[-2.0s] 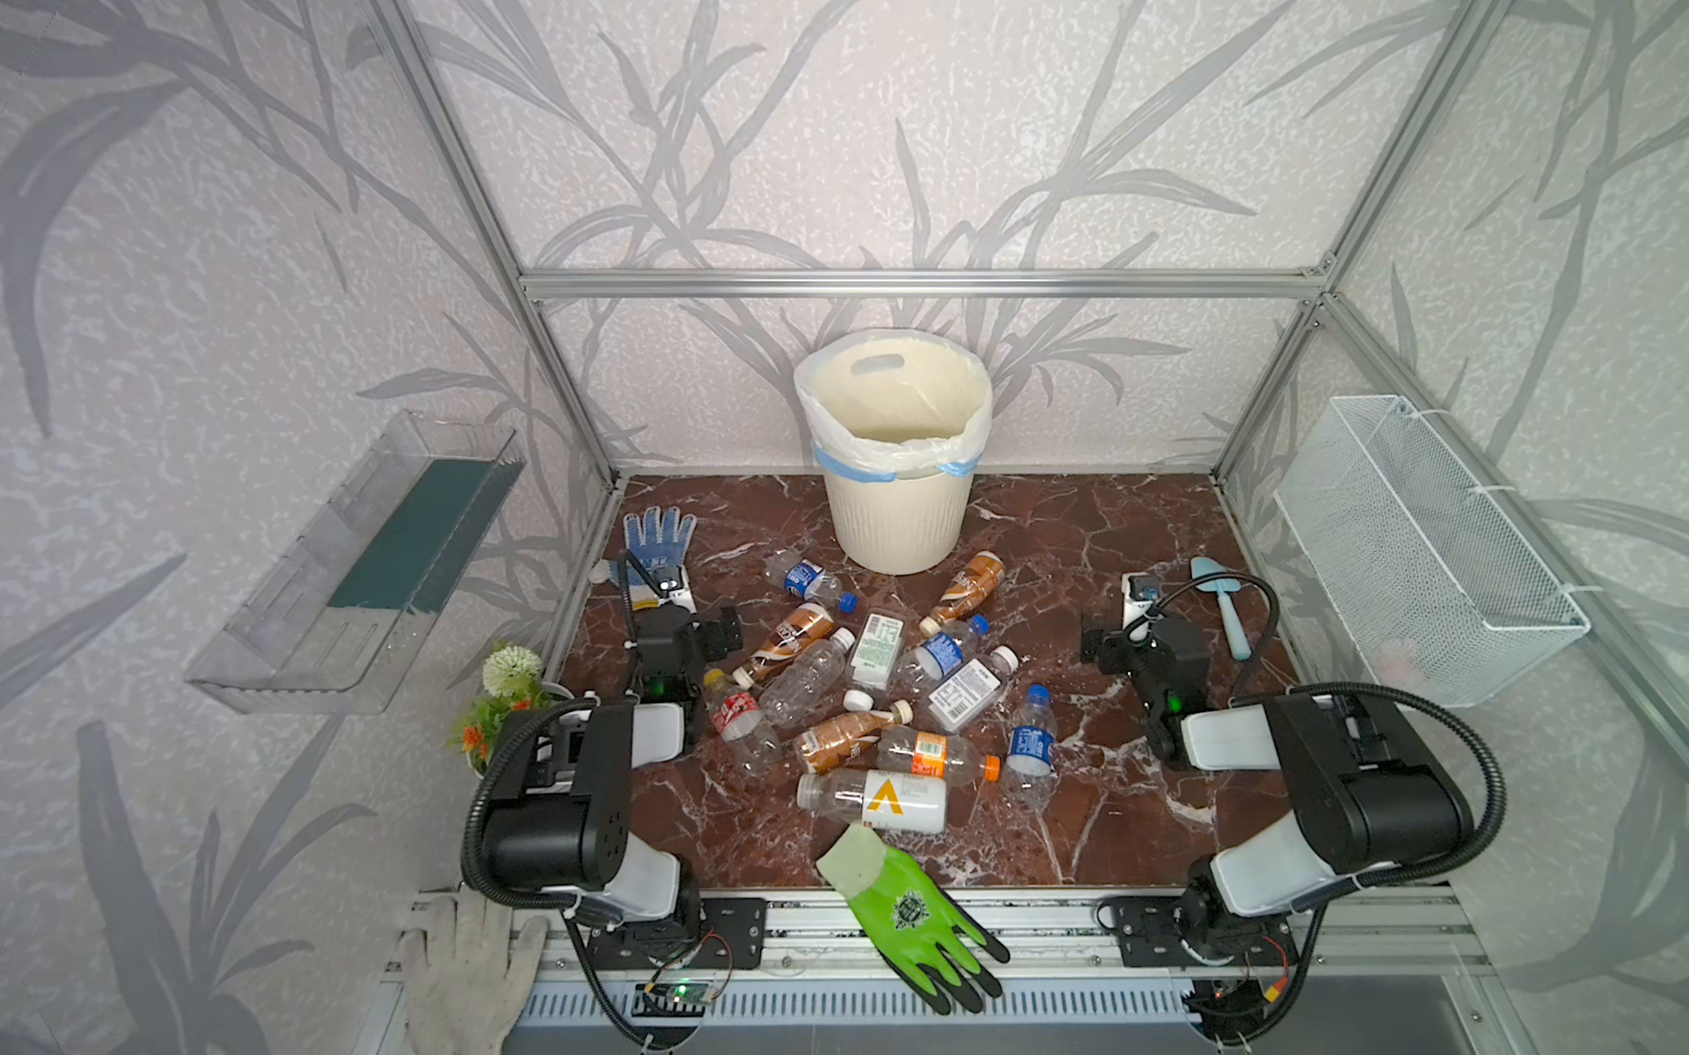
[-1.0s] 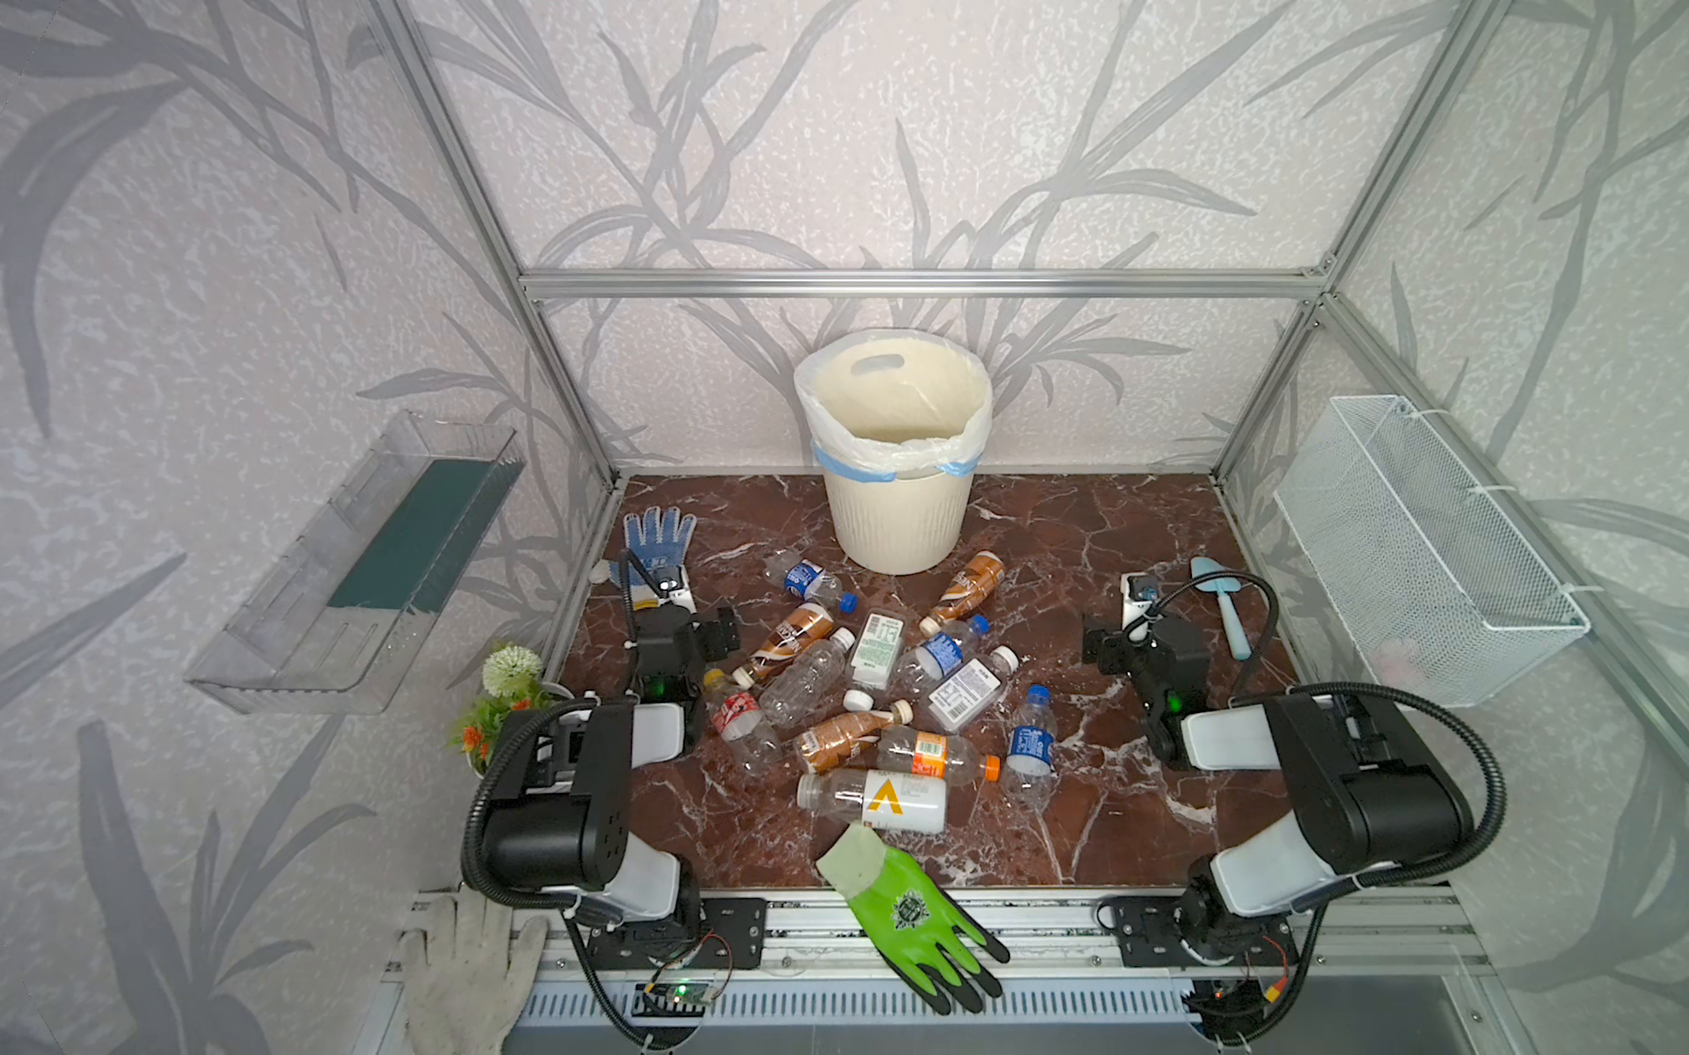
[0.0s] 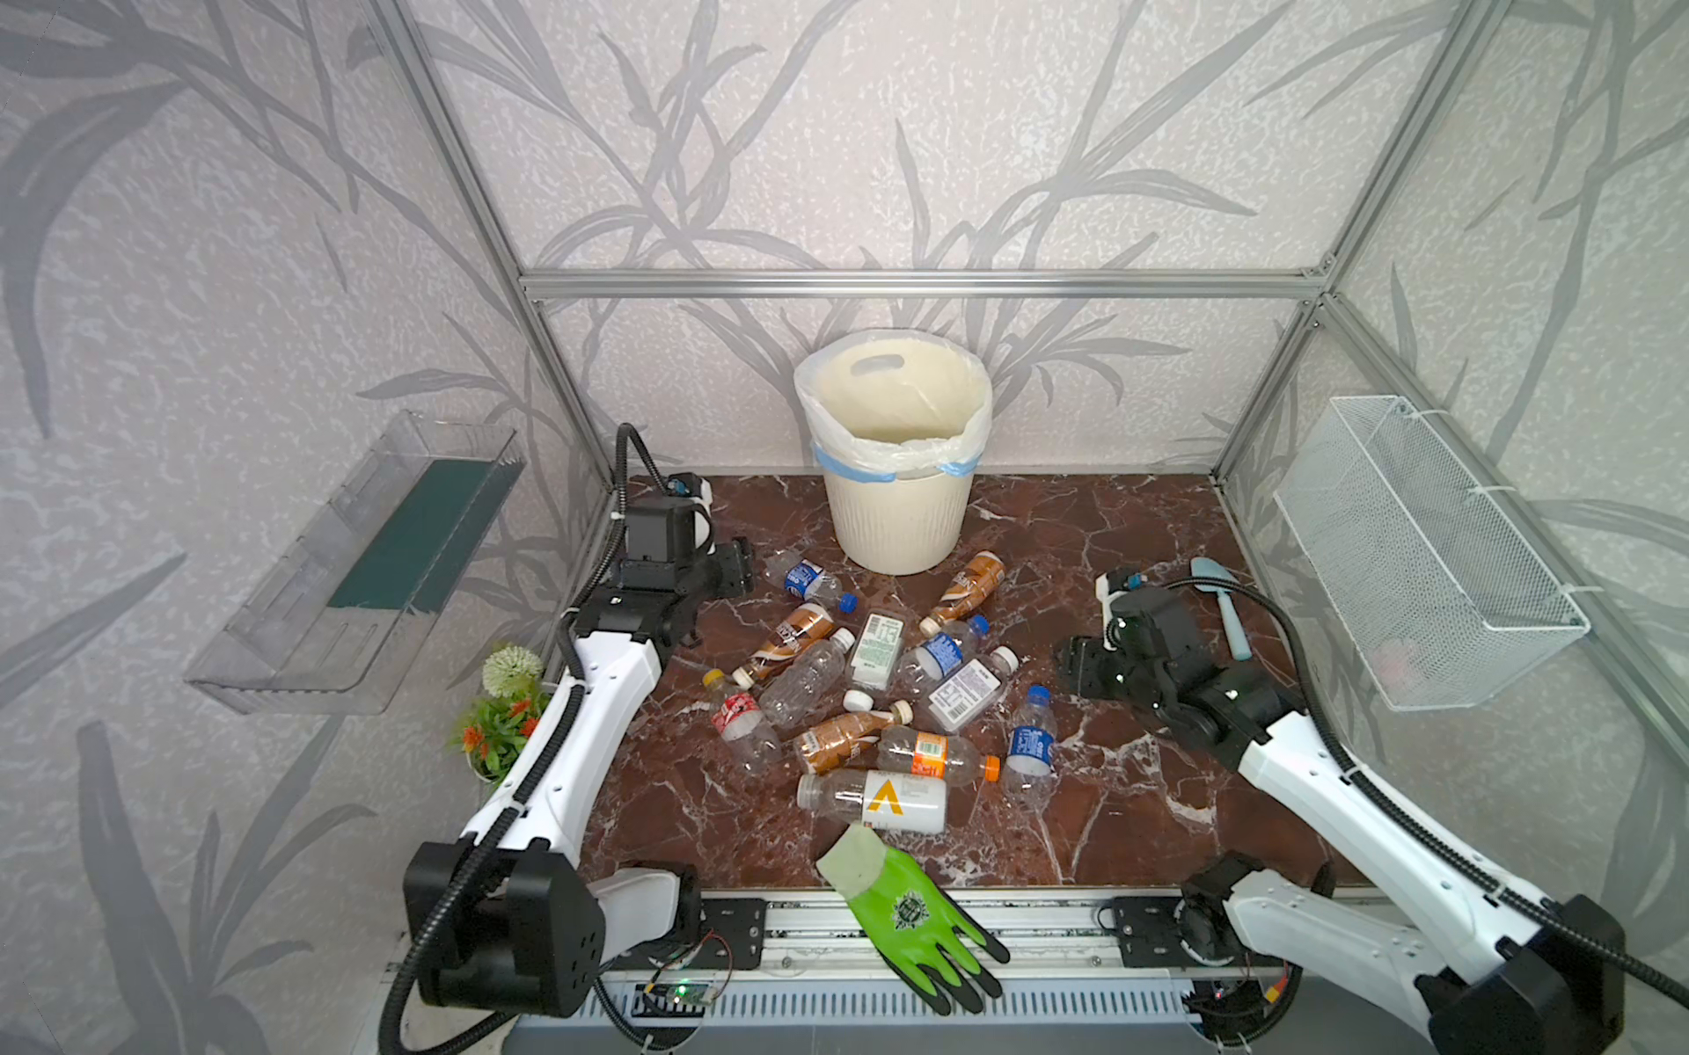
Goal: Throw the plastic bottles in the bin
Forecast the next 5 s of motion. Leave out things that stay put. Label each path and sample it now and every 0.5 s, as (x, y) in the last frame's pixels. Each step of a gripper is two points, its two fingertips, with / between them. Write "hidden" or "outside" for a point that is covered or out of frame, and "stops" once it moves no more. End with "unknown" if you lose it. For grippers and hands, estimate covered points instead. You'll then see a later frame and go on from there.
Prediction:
blue-capped water bottle: (1032, 746) (1032, 746) (1032, 746) (1033, 741) (1042, 687) (1059, 535) (1006, 313) hidden hidden hidden hidden
robot's left gripper: (706, 555)/(755, 551) (733, 576)/(777, 573) (733, 577)/(778, 573) (733, 577)/(778, 573) (731, 577)/(776, 573) (730, 583)/(776, 580) (726, 573)/(772, 572) (720, 569)/(768, 568) (734, 570)/(780, 572) (849, 645)/(883, 684) (877, 746)/(890, 804)
robot's right gripper: (1054, 651)/(1101, 656) (1034, 728)/(1084, 736) (1009, 739)/(1059, 746) (1009, 738)/(1048, 742) (1026, 697)/(1064, 695) (1041, 546)/(1082, 535) (1000, 358)/(1044, 340) (890, 407)/(947, 382) (995, 470)/(1061, 440) (1052, 576)/(1112, 571) (1063, 592)/(1121, 591)

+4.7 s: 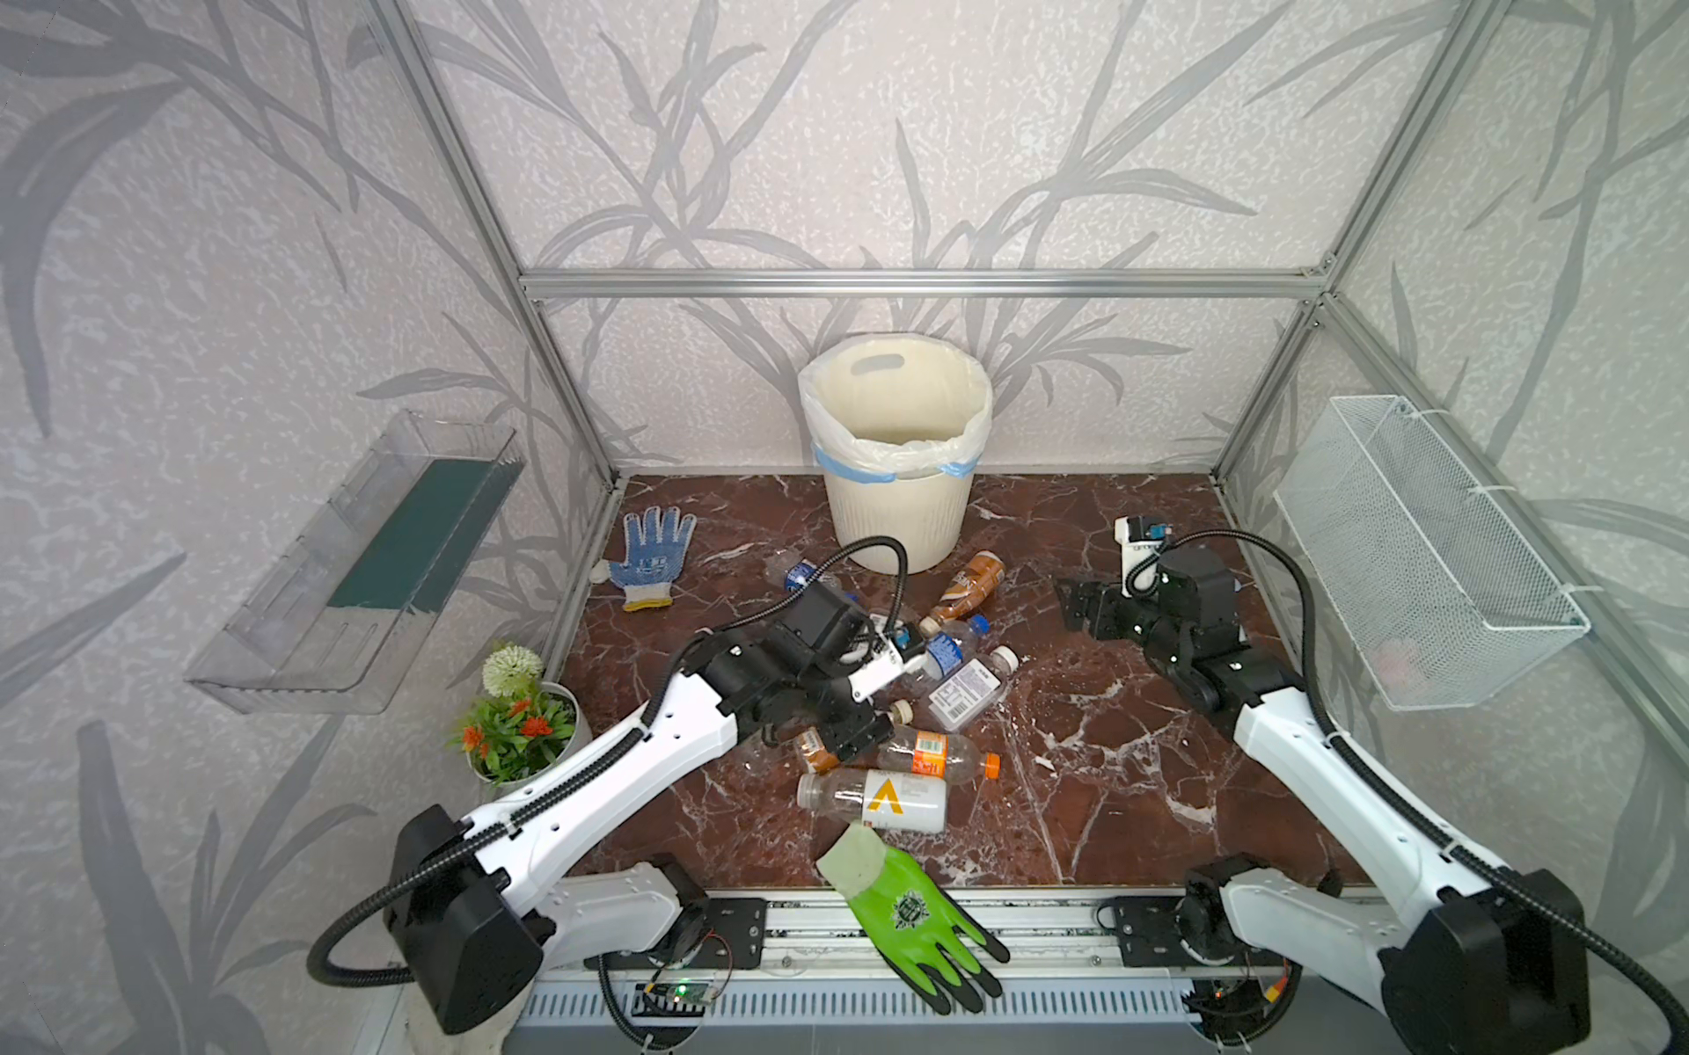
white bottle with yellow logo: (876, 799) (876, 799) (876, 799) (876, 799) (875, 798) (888, 729) (879, 576) (868, 483) (864, 410) hidden hidden
robot's left gripper: (866, 687)/(892, 737) (883, 764)/(892, 824) (891, 774)/(897, 832) (891, 776)/(894, 833) (889, 780)/(892, 828) (893, 740)/(904, 786) (863, 550)/(906, 581) (904, 346)/(958, 385) (846, 210)/(924, 230) (834, 281)/(919, 324) (729, 472)/(810, 499)
robot's right gripper: (1056, 582)/(1115, 579) (1062, 597)/(1119, 597) (1062, 598)/(1118, 599) (1061, 604)/(1118, 605) (1061, 604)/(1118, 605) (1061, 604)/(1117, 606) (1058, 580)/(1112, 580) (1055, 569)/(1109, 568) (1043, 581)/(1095, 579) (1024, 598)/(1076, 590) (957, 695)/(994, 648)

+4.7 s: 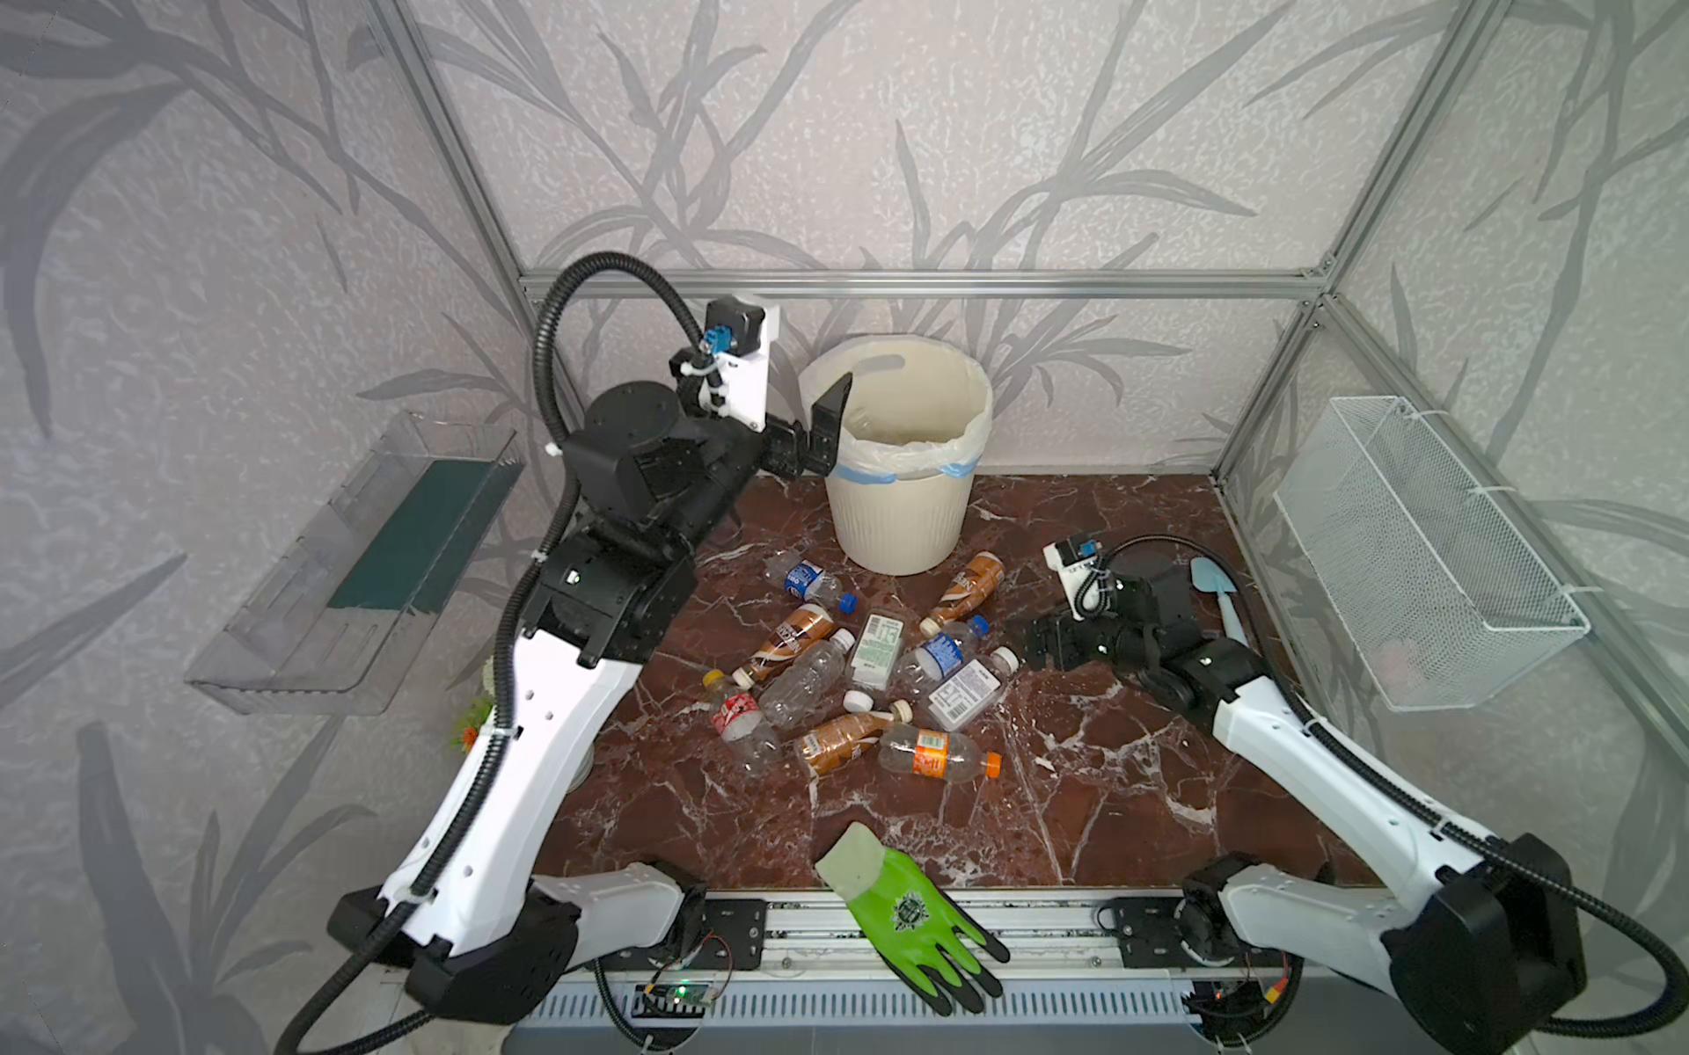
orange-label bottle: (937, 757) (937, 757) (939, 757) (941, 756) (947, 740) (980, 637) (1035, 484) (971, 406) (939, 538) (790, 527) (643, 471)
robot's left gripper: (762, 339)/(854, 377) (708, 523)/(787, 545) (726, 556)/(797, 577) (732, 559)/(801, 579) (733, 559)/(802, 580) (749, 562)/(815, 586) (778, 586)/(840, 616) (796, 631)/(854, 671) (803, 642)/(858, 682) (799, 636)/(859, 668) (746, 622)/(814, 635)
robot's right gripper: (1002, 626)/(1051, 606) (936, 746)/(960, 689) (916, 793)/(929, 734) (915, 777)/(926, 724) (914, 745)/(926, 706) (938, 649)/(965, 614) (1003, 510)/(1050, 473) (930, 342)/(989, 296) (993, 411)/(1055, 369) (1003, 614)/(1056, 588) (1005, 639)/(1065, 645)

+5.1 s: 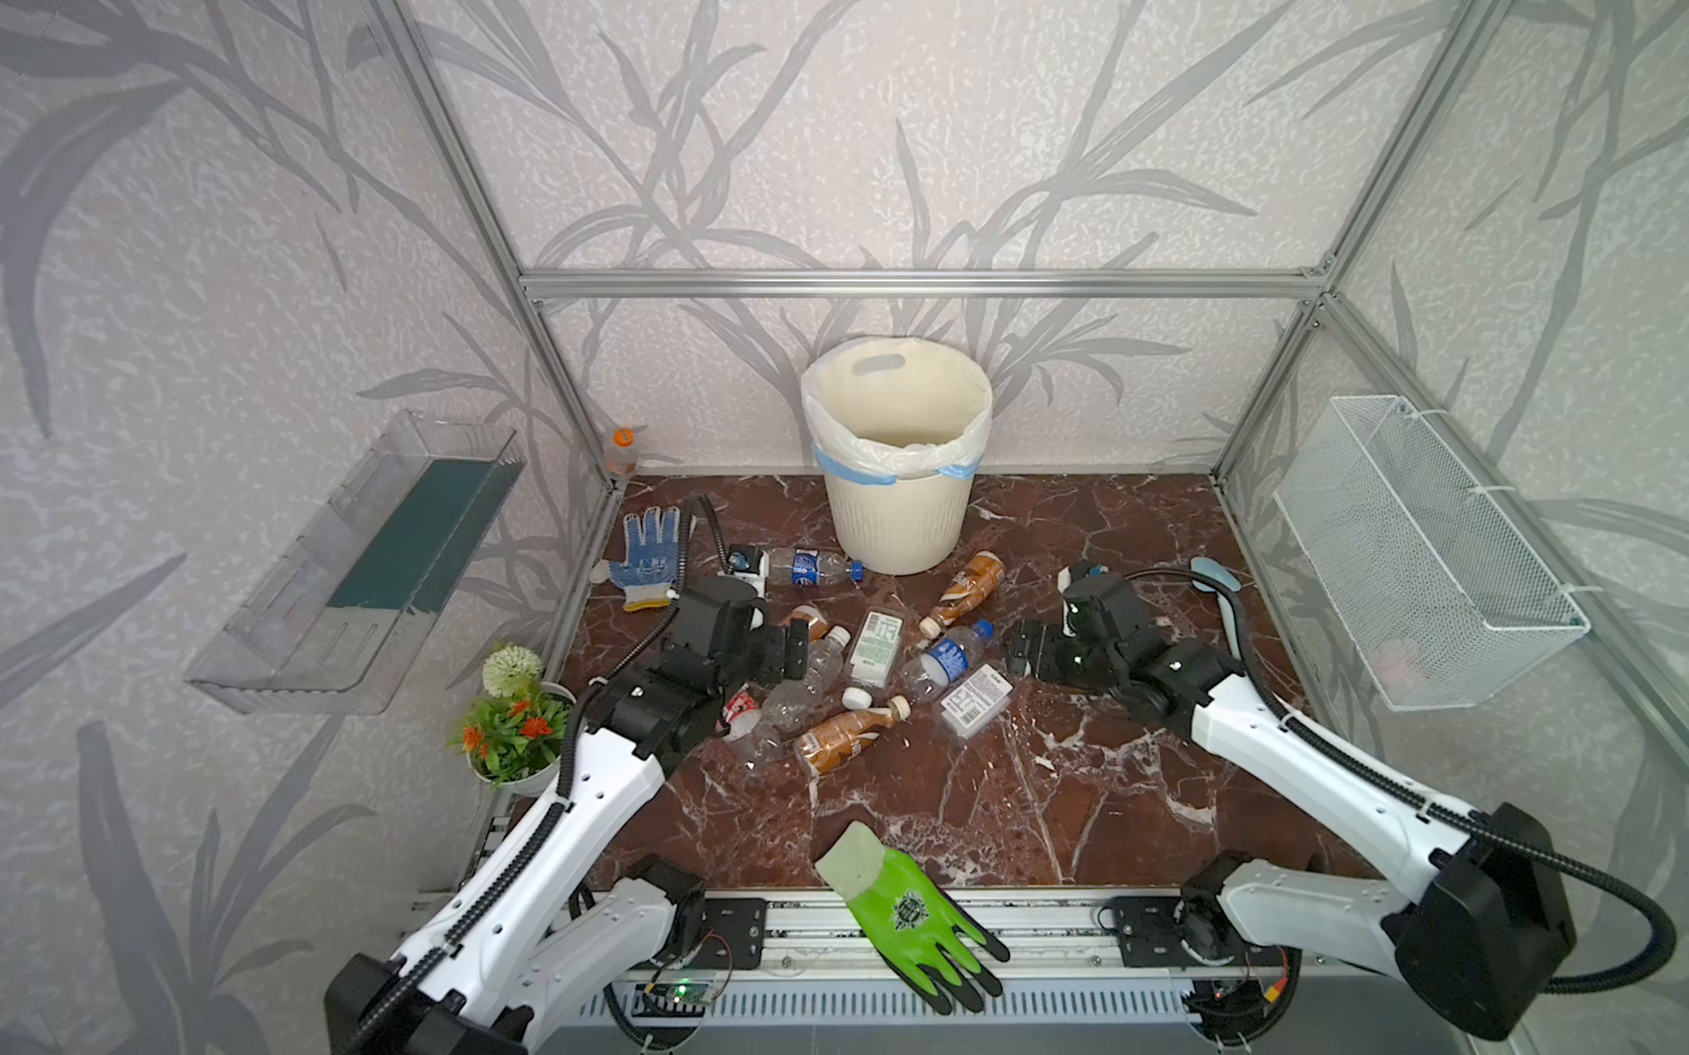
orange-label bottle: (620, 459) (588, 501) (579, 532) stops
purple-label bottle with white cap: (982, 696) (982, 699) (982, 699) (979, 702) (980, 705) (987, 706) (1008, 684) (1021, 680) stops
robot's left gripper: (736, 618)/(805, 626) (724, 615)/(792, 610) (716, 609)/(784, 601) (709, 609)/(776, 599) (709, 608)/(776, 598) (725, 619)/(786, 613) (747, 622)/(806, 624) (764, 626)/(822, 633) stops
robot's right gripper: (1003, 641)/(1063, 654) (991, 657)/(1050, 689) (976, 657)/(1031, 692) (966, 667)/(1021, 699) (969, 668)/(1015, 694) (977, 663)/(1019, 684) (1007, 630)/(1047, 644) (1016, 640)/(1052, 649) (1013, 650)/(1068, 673) (1012, 661)/(1065, 695) (1011, 670)/(1050, 696)

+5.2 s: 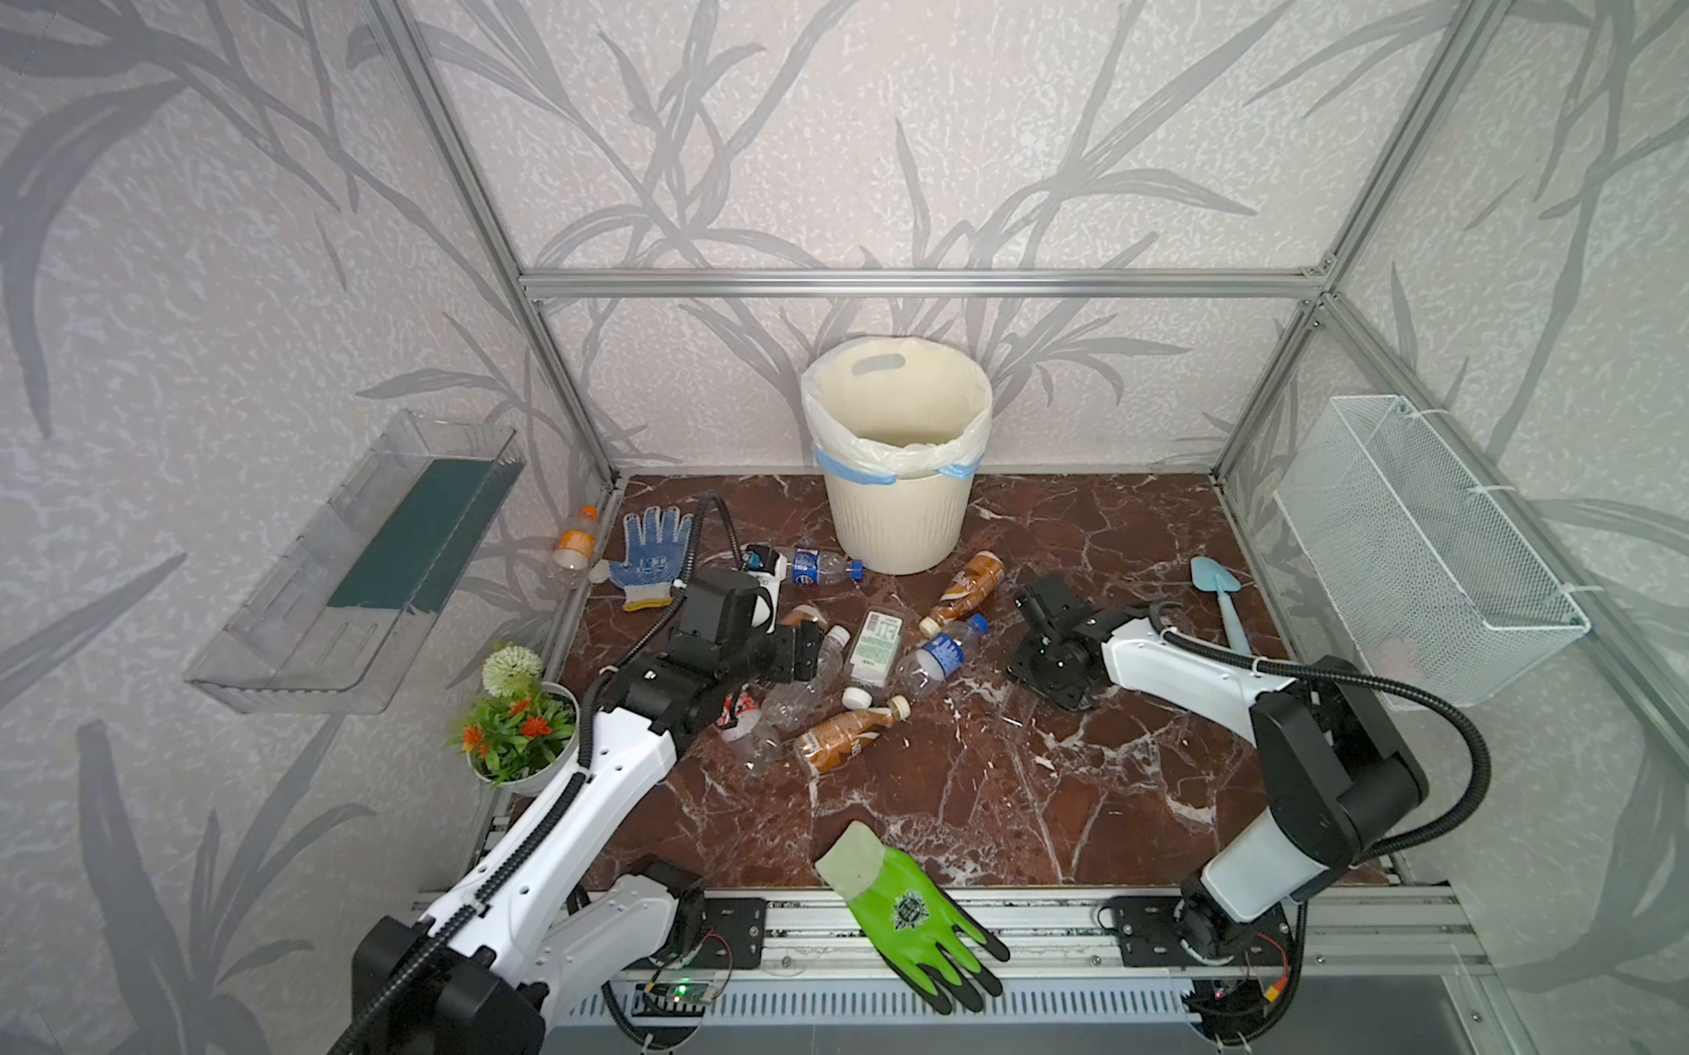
purple-label bottle with white cap: (1027, 688) (1051, 626) (1088, 471) (1059, 484) (1021, 645) (1005, 709) stops
blue-capped water bottle: (942, 657) (942, 657) (942, 657) (1010, 681) (1124, 722) (1221, 740) (1285, 741) hidden hidden (1295, 695) (1290, 693)
robot's left gripper: (764, 624)/(823, 634) (769, 629)/(827, 639) (817, 655)/(869, 681) (823, 675)/(875, 709) (823, 673)/(875, 706) (828, 660)/(883, 688) (841, 647)/(894, 670) (834, 623)/(886, 638) stops
robot's right gripper: (1013, 673)/(1043, 692) (1023, 611)/(1046, 620) (1092, 498)/(1123, 493) (927, 373)/(984, 353) (1029, 454)/(1094, 431) (1089, 632)/(1160, 635) (1199, 671)/(1276, 715) (1236, 692)/(1314, 734) (1251, 674)/(1323, 706) (1253, 649)/(1324, 659) (1239, 659)/(1307, 666)

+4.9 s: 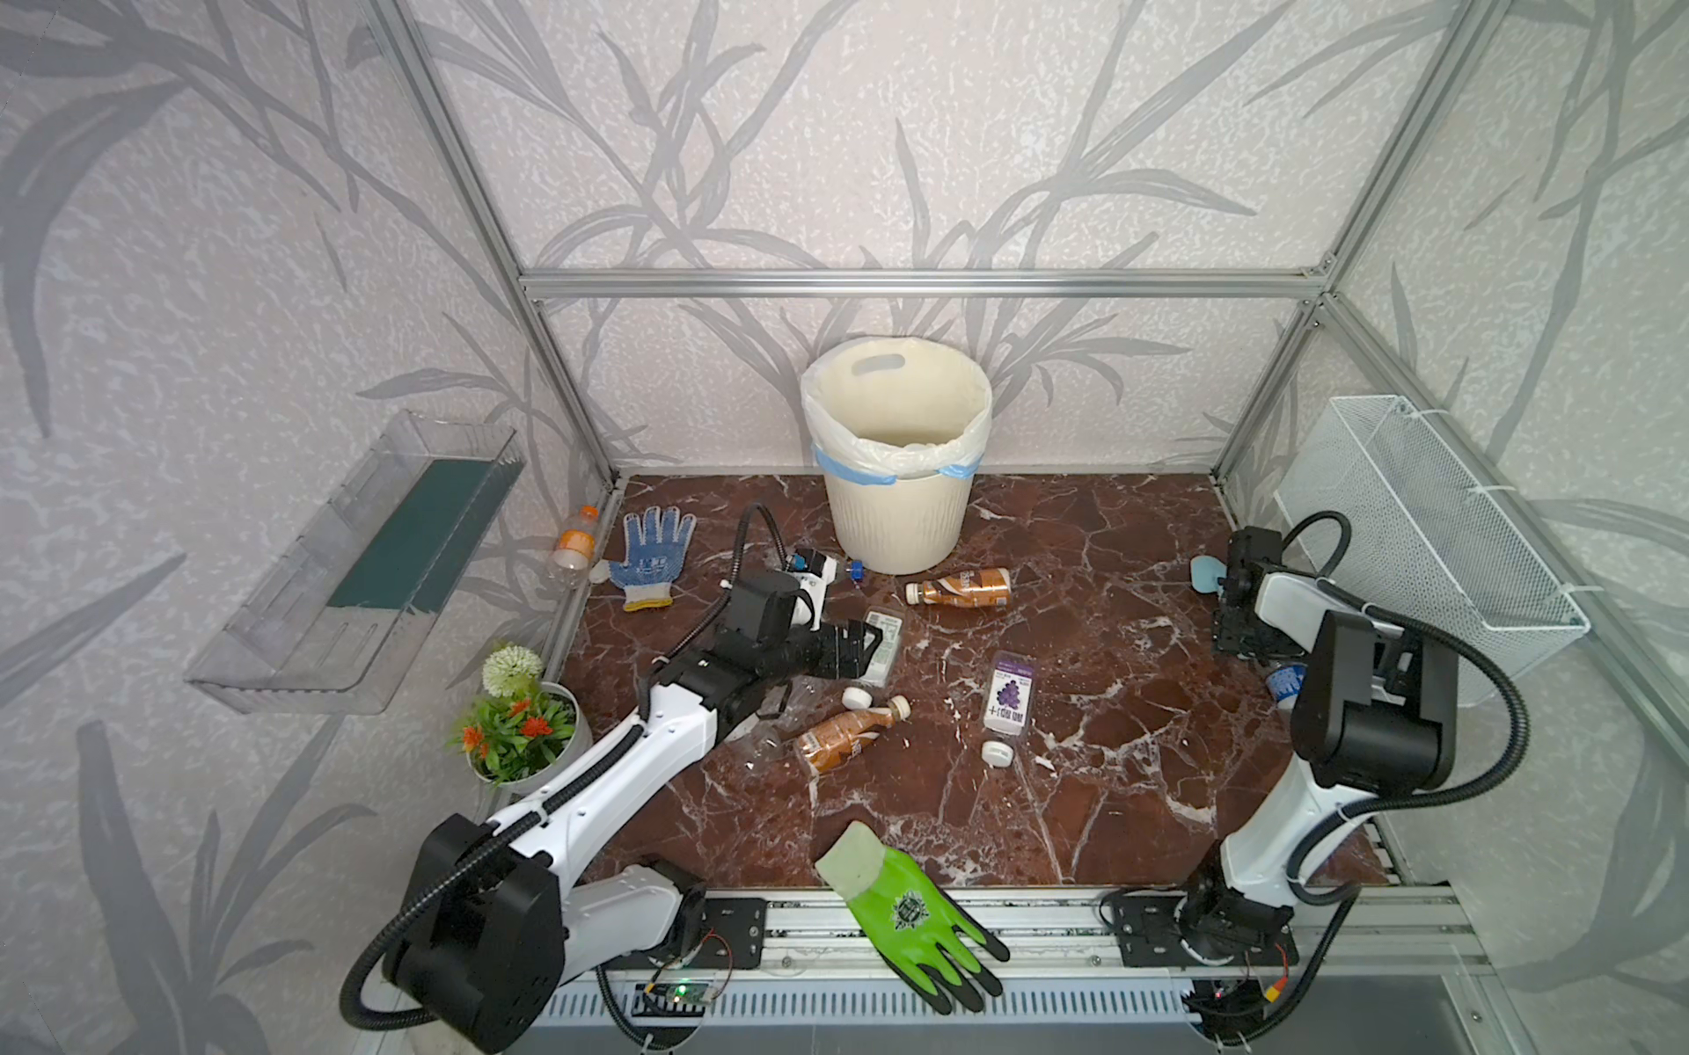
blue-capped water bottle: (1293, 691) (1280, 699) (1255, 704) (1216, 628) (1178, 530) (1131, 372) (885, 425) hidden hidden hidden hidden
robot's left gripper: (829, 628)/(880, 635) (828, 632)/(878, 637) (826, 631)/(876, 637) (814, 628)/(866, 634) (803, 634)/(855, 637) (790, 632)/(843, 634) (781, 642)/(835, 644) (790, 648)/(845, 657) (808, 638)/(861, 659) (793, 638)/(848, 658) (790, 636)/(846, 654)
robot's right gripper: (1241, 649)/(1309, 656) (1232, 661)/(1295, 675) (1217, 660)/(1262, 672) (1152, 617)/(1192, 630) (1127, 495)/(1161, 500) (1148, 334)/(1174, 320) (927, 351)/(957, 354) (1066, 386)/(1126, 374) (1044, 627)/(1112, 634) (1000, 660)/(1062, 676) (984, 694)/(1042, 711)

